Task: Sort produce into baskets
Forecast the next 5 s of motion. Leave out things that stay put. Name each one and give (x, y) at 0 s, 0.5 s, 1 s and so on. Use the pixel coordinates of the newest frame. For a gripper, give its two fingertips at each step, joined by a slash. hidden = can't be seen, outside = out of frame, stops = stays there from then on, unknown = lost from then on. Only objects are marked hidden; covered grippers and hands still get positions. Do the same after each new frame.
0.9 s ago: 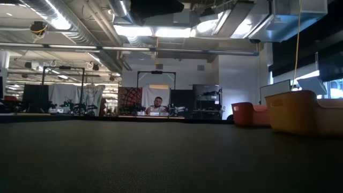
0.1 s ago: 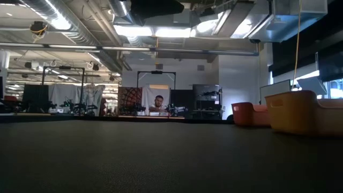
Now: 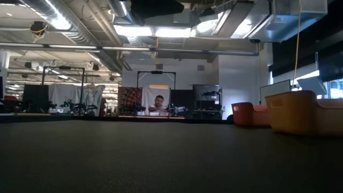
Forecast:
left gripper: (183, 5)/(182, 9) (184, 6)/(182, 10) (185, 7)/(183, 12) (185, 9)/(183, 13) (185, 9)/(183, 13) (185, 8)/(183, 12) (185, 6)/(184, 11) (186, 10)/(185, 15) (162, 9)/(161, 13) (128, 6)/(127, 10) (119, 9)/(118, 13)
right gripper: outside outside outside outside outside outside outside (286, 28)/(288, 31) (292, 26)/(290, 31) (300, 21)/(294, 28) (296, 26)/(291, 33)

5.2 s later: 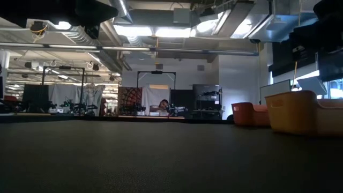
left gripper: (118, 10)/(117, 14) (116, 8)/(115, 11) (98, 24)/(98, 28) (86, 31)/(85, 34) (82, 36)/(82, 40) stops
right gripper: (294, 29)/(289, 35) (294, 36)/(288, 41) (290, 35)/(282, 42) (287, 39)/(281, 43) stops

